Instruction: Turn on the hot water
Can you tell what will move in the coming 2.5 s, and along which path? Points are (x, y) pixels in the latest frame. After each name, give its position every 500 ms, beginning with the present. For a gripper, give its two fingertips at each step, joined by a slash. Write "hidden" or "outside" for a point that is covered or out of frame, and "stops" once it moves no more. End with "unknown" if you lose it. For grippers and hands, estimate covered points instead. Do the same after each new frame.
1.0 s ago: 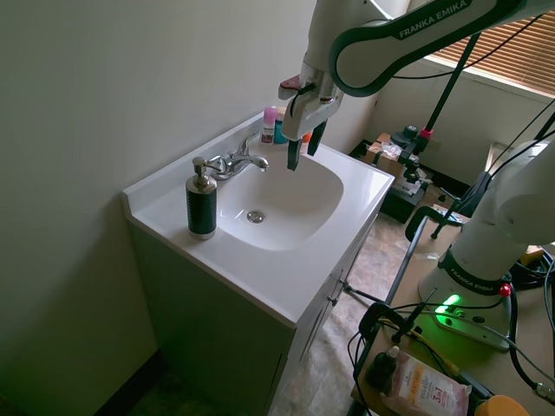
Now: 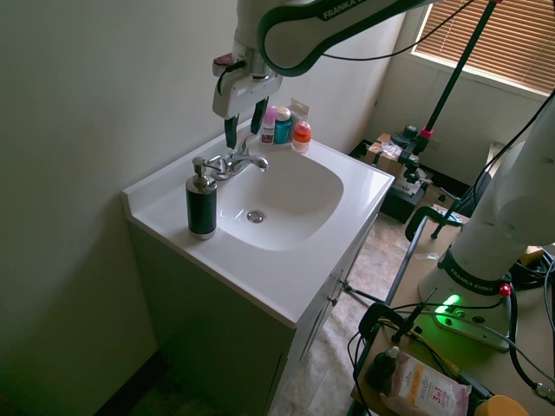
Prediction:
Franka robot gripper: (232, 148)/(254, 133) (207, 147)/(226, 136) (195, 152)/(207, 145) (200, 159)/(206, 156) (203, 163)/(208, 161) (203, 171)/(213, 168)

